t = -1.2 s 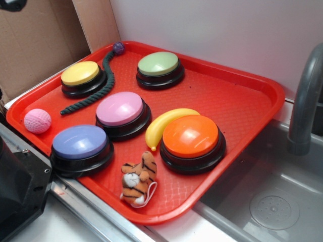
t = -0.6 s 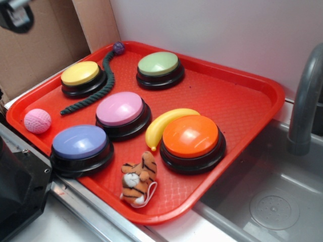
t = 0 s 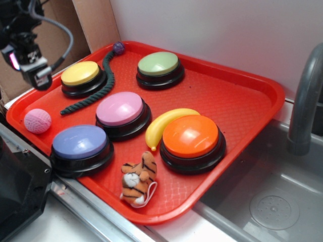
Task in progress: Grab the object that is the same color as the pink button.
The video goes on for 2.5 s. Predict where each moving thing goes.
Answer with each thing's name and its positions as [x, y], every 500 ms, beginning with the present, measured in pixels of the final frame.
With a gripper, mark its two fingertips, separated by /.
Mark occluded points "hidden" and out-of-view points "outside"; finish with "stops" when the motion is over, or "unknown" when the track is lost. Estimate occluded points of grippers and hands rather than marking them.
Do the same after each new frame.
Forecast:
pink crocheted ball: [38, 121] [38, 121] [38, 121] [37, 121] [36, 112] [46, 67]
robot's right gripper: [26, 69]/[45, 84] [30, 97]/[50, 114] [38, 106]/[56, 126] [32, 116]/[48, 134] [32, 116]/[45, 128] [47, 70]/[64, 75]

